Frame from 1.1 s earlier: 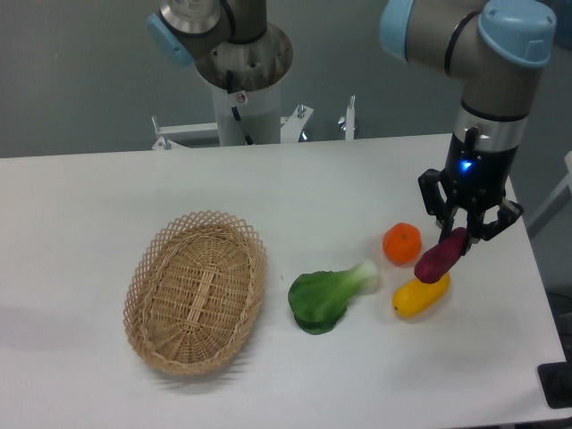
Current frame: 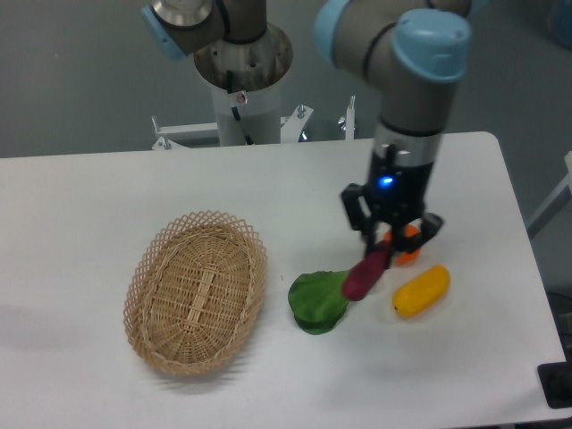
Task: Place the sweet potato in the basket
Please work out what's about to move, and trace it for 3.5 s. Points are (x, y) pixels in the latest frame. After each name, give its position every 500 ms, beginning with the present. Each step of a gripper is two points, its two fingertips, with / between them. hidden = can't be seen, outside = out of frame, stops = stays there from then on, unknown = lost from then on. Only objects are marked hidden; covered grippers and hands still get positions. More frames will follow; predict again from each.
purple sweet potato: (367, 272) (268, 288) (198, 286) (186, 279) (184, 281) (192, 286) (196, 282) (196, 282)
gripper: (369, 275)/(359, 270) (267, 289)/(258, 285) (205, 287)/(198, 282) (202, 281)/(197, 275) (200, 285)/(193, 275) (207, 297)/(181, 264) (250, 311)/(208, 289) (360, 296)/(305, 280)

